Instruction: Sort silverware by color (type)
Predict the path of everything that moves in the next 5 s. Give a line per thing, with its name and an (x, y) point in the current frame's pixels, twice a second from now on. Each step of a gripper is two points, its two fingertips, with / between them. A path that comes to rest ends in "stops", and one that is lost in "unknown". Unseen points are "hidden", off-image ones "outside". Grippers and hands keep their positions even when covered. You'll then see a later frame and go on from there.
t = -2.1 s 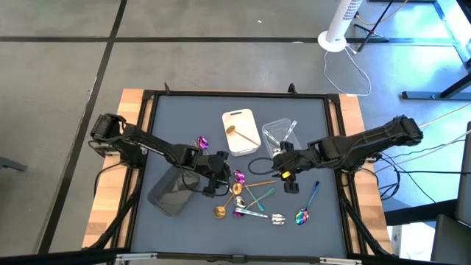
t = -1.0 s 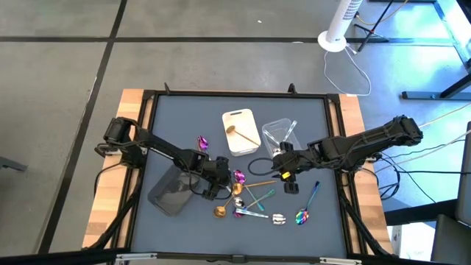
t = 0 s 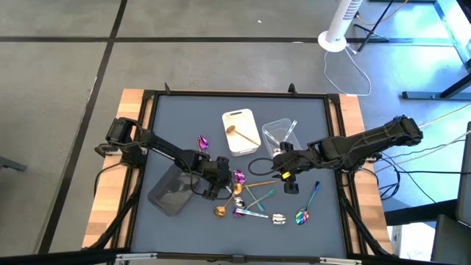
silver spoon: (231, 191) (235, 184) (245, 185) (261, 155) (266, 132) (273, 137) (277, 141) stops
robot's left gripper: (227, 181)/(225, 187) (228, 184)/(227, 186) (238, 186)/(238, 187) (258, 146)/(257, 147) (259, 126)/(259, 128) (270, 130)/(270, 131) (274, 136)/(273, 138) (274, 134)/(273, 136) (276, 135)/(273, 140) (278, 143)/(275, 147) (274, 150)/(271, 156)
robot's right gripper: (273, 176)/(272, 170) (275, 175)/(274, 168) (289, 164)/(288, 157) stops

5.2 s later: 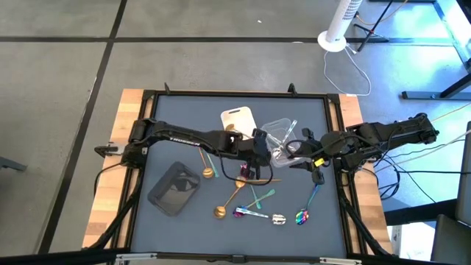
gold spoon: (227, 202) (227, 202) (227, 202) (227, 202) (227, 202) (227, 202) (227, 202) (229, 199) (233, 192) (237, 186) (244, 162)
robot's left gripper: (267, 153)/(265, 159) (258, 173)/(257, 180) (242, 188)/(242, 195) (226, 196)/(228, 202) (231, 196)/(233, 202) (231, 194)/(234, 200) (228, 199)/(231, 204) (228, 200)/(229, 201) (228, 200)/(228, 200) (230, 193)/(231, 194) (238, 162)/(238, 162)

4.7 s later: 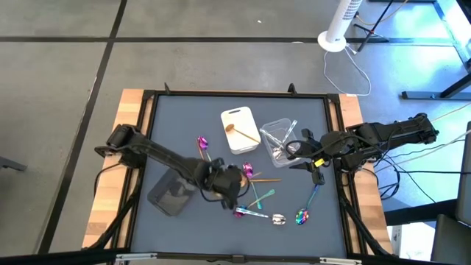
gold spoon: (238, 183) (243, 154) (242, 134) (243, 127) stops
robot's left gripper: (234, 183)/(234, 183) (243, 148)/(243, 149) (249, 131)/(249, 131) (249, 136)/(249, 136) (243, 131)/(243, 131) (245, 128)/(244, 130) (247, 125)/(246, 127) (249, 128)/(248, 131) (249, 130)/(248, 133) (236, 146)/(236, 149) (229, 163)/(229, 165)
robot's right gripper: (290, 167)/(289, 160) (290, 167)/(288, 160) (286, 176)/(284, 168) (292, 190)/(289, 183) (294, 195)/(291, 188) (294, 195)/(291, 187) (294, 195)/(291, 187) (294, 195)/(291, 187) (296, 194)/(292, 187) (301, 194)/(297, 187) (302, 195)/(299, 188)

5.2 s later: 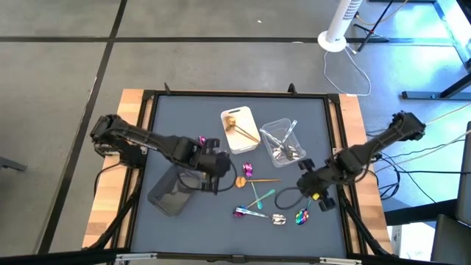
iridescent rainbow spoon: (308, 204) (308, 204) (308, 204) (308, 204) (309, 204) (306, 203) (302, 201) (298, 200) (293, 199) (281, 187) (270, 179)
robot's left gripper: (223, 166)/(223, 169) (218, 179)/(218, 182) (219, 183)/(219, 186) (219, 183)/(219, 186) (220, 183)/(221, 186) (221, 184)/(222, 187) (226, 186)/(226, 189) (229, 184)/(229, 187) (233, 182)/(234, 185) (242, 176)/(242, 182) (244, 172)/(245, 181)
robot's right gripper: (306, 197)/(303, 190) (310, 203)/(306, 196) (309, 204)/(306, 198) (310, 206)/(307, 200) (310, 206)/(307, 200) (309, 205)/(307, 200) (303, 201)/(302, 201) (298, 205)/(298, 205) (293, 200)/(293, 200) (277, 188)/(277, 188) (263, 178)/(263, 178)

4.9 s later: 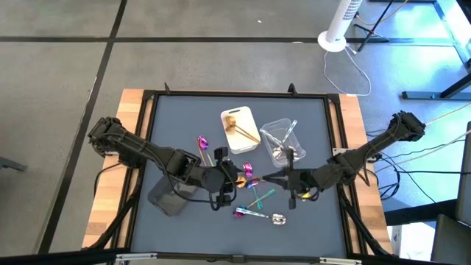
iridescent rainbow spoon: (270, 180) (272, 177) (273, 177) (275, 177) (276, 176) (271, 172) (269, 173) (269, 174) (268, 174) (254, 176) (222, 177)
robot's left gripper: (243, 172)/(243, 181) (258, 170)/(258, 181) (263, 165)/(264, 176) (268, 168)/(267, 179) (269, 166)/(268, 177) (269, 166)/(268, 176) (268, 169)/(268, 170) (268, 169)/(268, 170) (268, 170)/(268, 170) (264, 171)/(264, 171) (242, 177)/(242, 177)
robot's right gripper: (264, 179)/(264, 179) (265, 174)/(265, 174) (268, 173)/(268, 173) (270, 176)/(270, 176) (268, 167)/(268, 167) (264, 167)/(264, 167) (264, 167)/(264, 167) (263, 169)/(264, 166) (260, 170)/(261, 158) (262, 176)/(262, 165) (265, 176)/(265, 166)

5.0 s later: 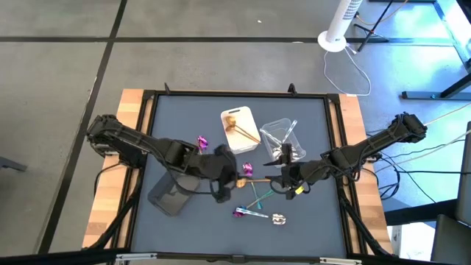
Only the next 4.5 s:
iridescent rainbow spoon: (222, 177) (185, 187) (166, 194) (164, 194) (167, 192) stops
robot's left gripper: (242, 177)/(242, 177) (196, 185)/(196, 185) (174, 191)/(174, 191) (173, 186)/(173, 186) (174, 181)/(176, 183) (173, 180)/(178, 184) (176, 182)/(180, 186) (187, 178)/(191, 183) (197, 175)/(201, 179) (205, 171)/(209, 175)
robot's right gripper: (265, 176)/(265, 166) (266, 181)/(264, 170) (266, 181)/(264, 170) (266, 181)/(264, 170) (266, 181)/(264, 170) (266, 181)/(264, 170) (268, 189)/(265, 178) (267, 190)/(264, 179) (260, 186)/(258, 176) (257, 183)/(256, 174)

